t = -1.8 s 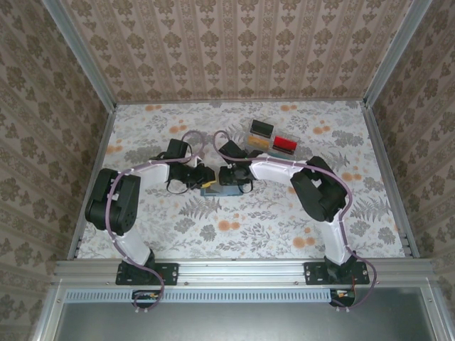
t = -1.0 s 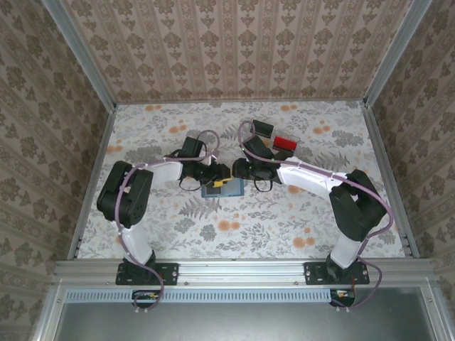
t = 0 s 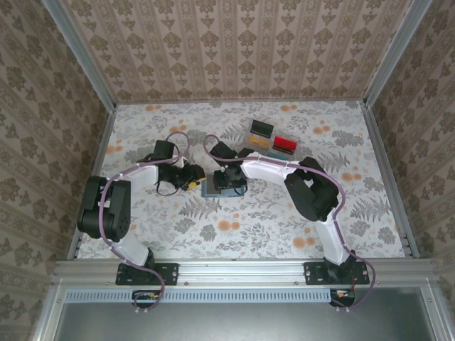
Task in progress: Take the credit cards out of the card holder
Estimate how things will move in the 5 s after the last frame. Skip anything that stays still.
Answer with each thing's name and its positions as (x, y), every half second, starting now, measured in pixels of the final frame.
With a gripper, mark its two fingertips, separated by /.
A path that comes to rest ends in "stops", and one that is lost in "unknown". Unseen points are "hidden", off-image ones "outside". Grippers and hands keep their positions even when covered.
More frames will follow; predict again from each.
robot's left gripper: (199, 183)/(205, 178) (203, 187)/(209, 183) (205, 188)/(210, 184) (205, 187)/(211, 183) (206, 188)/(211, 184) (209, 187)/(213, 184) (205, 187)/(210, 184) (206, 188)/(211, 185) (206, 188)/(211, 185) (210, 186)/(213, 184) (213, 185)/(217, 182)
robot's right gripper: (220, 187)/(229, 185) (221, 187)/(229, 185) (221, 187)/(229, 185) (221, 187)/(229, 185) (221, 187)/(229, 185) (221, 187)/(229, 185) (222, 187)/(228, 185) (222, 187)/(228, 185) (222, 186)/(228, 185) (220, 186)/(228, 185) (226, 175)/(236, 175)

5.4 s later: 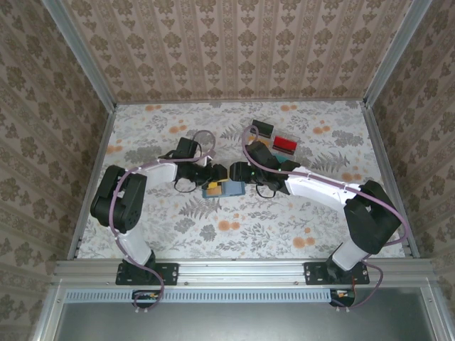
black credit card: (220, 179) (224, 181) (228, 183) (228, 183) (228, 183) (228, 183) (228, 183) (228, 183) (228, 183) (228, 183) (227, 179)
robot's left gripper: (221, 184)/(228, 179) (222, 181)/(231, 175) (222, 180)/(231, 173) (208, 183)/(216, 177) (214, 182)/(219, 178) (217, 184)/(222, 181) (219, 183)/(223, 180) (219, 184)/(223, 181) (222, 182)/(225, 180) (223, 182)/(224, 181) (214, 179)/(214, 179)
robot's right gripper: (233, 172)/(247, 173) (235, 172)/(249, 173) (236, 179)/(249, 180) (229, 183)/(237, 183) stops

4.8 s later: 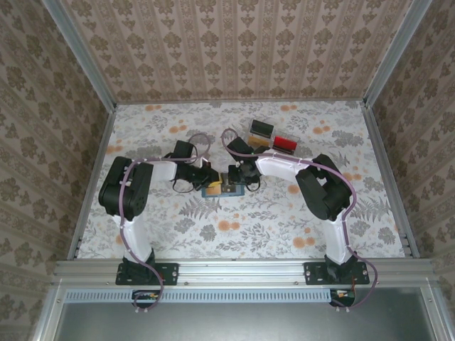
black credit card: (228, 183) (226, 173) (223, 163) (221, 154) (220, 150) (238, 148) (250, 135) (262, 121) (259, 123) (260, 126) (261, 128)
robot's left gripper: (221, 182)/(221, 182) (206, 176)/(206, 176) (205, 162)/(205, 162) (212, 153)/(212, 153) (212, 151)/(212, 151) (194, 171)/(208, 159) (174, 182)/(194, 171) (169, 179)/(189, 168) (172, 176)/(191, 164) (173, 177)/(192, 165) (176, 179)/(195, 167)
robot's right gripper: (233, 182)/(239, 182) (227, 178)/(238, 179) (222, 165)/(235, 171) (220, 152)/(227, 161) (226, 151)/(226, 151) (243, 149)/(243, 149) (267, 144)/(267, 143) (267, 123)/(267, 123) (262, 122)/(262, 122) (263, 125)/(263, 124) (264, 128)/(264, 127)

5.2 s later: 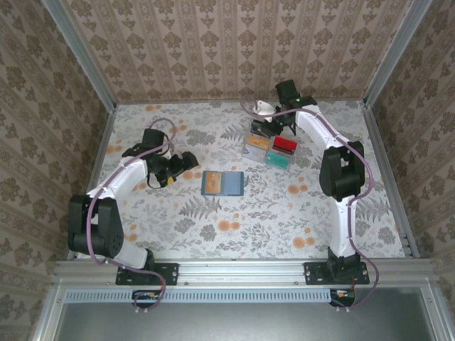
robot's left gripper: (176, 179)/(195, 167) (177, 179)/(196, 166) (175, 181)/(194, 169) (173, 186)/(193, 174) (187, 185)/(201, 178) (200, 182)/(204, 180) (205, 182)/(208, 181) stops
robot's right gripper: (263, 130)/(266, 125) (263, 124)/(268, 118) (237, 155)/(250, 148) (219, 182)/(230, 183) (217, 183)/(224, 185) (218, 181)/(223, 183) (219, 183)/(224, 185) stops

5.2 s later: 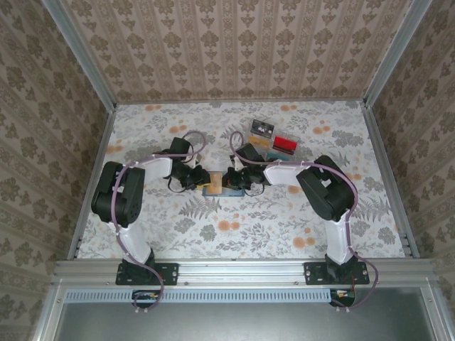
blue card holder: (223, 184) (224, 184) (224, 184) (224, 184) (224, 184) (224, 183) (224, 184) (225, 185) (225, 185) (232, 186) (232, 183)
orange credit card: (215, 183) (215, 183) (215, 183) (215, 183) (215, 183) (215, 183) (215, 184) (216, 184) (219, 184) (227, 185) (234, 179)
robot's left gripper: (205, 186)/(209, 184) (205, 186)/(209, 185) (206, 186)/(208, 185) (205, 186)/(208, 185) (206, 186)/(208, 185) (205, 186)/(209, 185) (205, 186)/(208, 185) (206, 187)/(208, 186) (206, 187)/(208, 186) (203, 184)/(209, 181) (206, 172)/(214, 168)
robot's right gripper: (222, 186)/(223, 186) (222, 185)/(225, 186) (220, 185)/(223, 186) (221, 185)/(225, 186) (220, 185)/(223, 186) (218, 183)/(220, 184) (219, 183)/(219, 184) (223, 185)/(223, 185) (226, 185)/(227, 185) (232, 185)/(233, 185) (239, 180)/(240, 180)

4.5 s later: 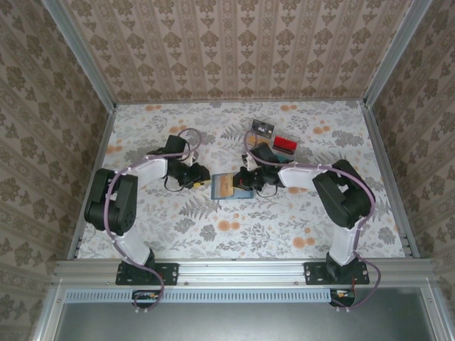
orange credit card: (227, 185) (234, 179) (230, 167) (227, 157) (225, 147) (225, 145) (241, 139) (255, 137) (258, 140) stops
robot's left gripper: (203, 184)/(209, 180) (206, 172)/(214, 167) (216, 166)/(224, 159) (225, 152)/(227, 149) (224, 141)/(224, 141) (218, 139)/(220, 136) (187, 165)/(202, 152) (182, 173)/(199, 160) stops
robot's right gripper: (232, 185)/(233, 185) (239, 180)/(240, 180) (237, 172)/(238, 172) (234, 156)/(234, 156) (230, 146)/(231, 149) (227, 144)/(228, 144) (248, 138)/(248, 138) (258, 137)/(258, 137) (259, 136)/(259, 135) (261, 140)/(261, 140) (259, 139)/(262, 135)

